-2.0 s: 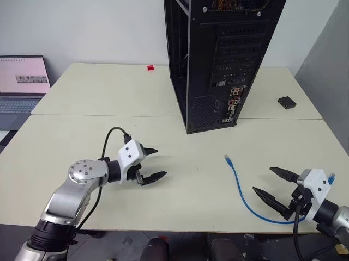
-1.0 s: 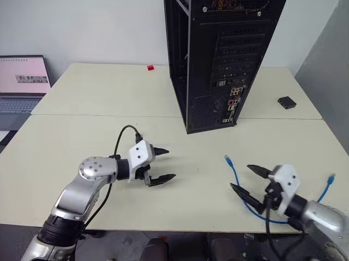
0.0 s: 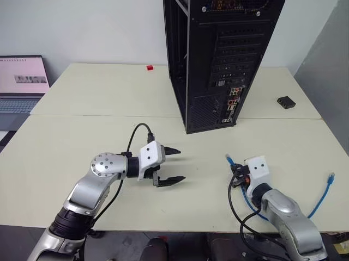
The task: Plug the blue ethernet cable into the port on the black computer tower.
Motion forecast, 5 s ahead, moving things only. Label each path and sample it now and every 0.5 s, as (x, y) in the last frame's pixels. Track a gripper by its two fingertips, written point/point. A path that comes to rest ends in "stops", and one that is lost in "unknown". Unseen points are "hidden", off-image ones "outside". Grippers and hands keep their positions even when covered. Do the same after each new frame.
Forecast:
blue ethernet cable: (278, 198) (274, 199) (265, 197) stops
left gripper: (181, 152)/(185, 177) (184, 156)/(187, 181) (195, 162)/(193, 186) (196, 168)/(195, 179) (194, 171)/(195, 176) (194, 171)/(195, 176) (195, 171)/(195, 175) (195, 169)/(194, 179) (195, 167)/(194, 184) (198, 170)/(196, 180) (200, 172)/(199, 177)
right gripper: (235, 164)/(231, 166) (221, 169)/(218, 172) (205, 172)/(204, 176) (202, 172)/(200, 177) (202, 172)/(201, 176) (203, 172)/(202, 177) stops

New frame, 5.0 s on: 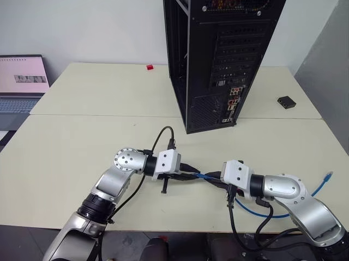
blue ethernet cable: (263, 196) (264, 195) (263, 189) (263, 184) (263, 180) (263, 179) (264, 180) (270, 174) (271, 165) (274, 163) (273, 161)
left gripper: (200, 172)/(199, 177) (200, 169)/(199, 175) (202, 161)/(201, 167) (201, 156)/(200, 163) (201, 152)/(199, 159) (201, 151)/(199, 158) (200, 144)/(200, 160) (189, 131)/(196, 148) (191, 123)/(204, 136) (192, 122)/(210, 133) (193, 123)/(210, 135)
right gripper: (204, 174)/(204, 178) (207, 171)/(204, 183) (213, 151)/(206, 166) (207, 150)/(202, 161) (202, 151)/(198, 159) (201, 152)/(199, 157) (202, 152)/(199, 157) (223, 131)/(220, 135) (234, 115)/(230, 118) (238, 109)/(233, 111) (237, 107)/(232, 109)

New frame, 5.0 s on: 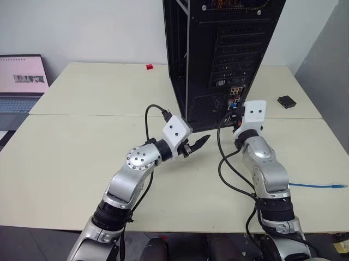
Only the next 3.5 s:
blue ethernet cable: (273, 162) (272, 161) (271, 160) (269, 159) (268, 158) (265, 157) (262, 155) (261, 154)
right gripper: (237, 107)/(232, 109) (235, 107)/(231, 109) (234, 106)/(230, 108) (232, 105)/(229, 107) (231, 104)/(227, 107) (228, 103)/(224, 105) (225, 101)/(221, 103) (223, 100)/(219, 102)

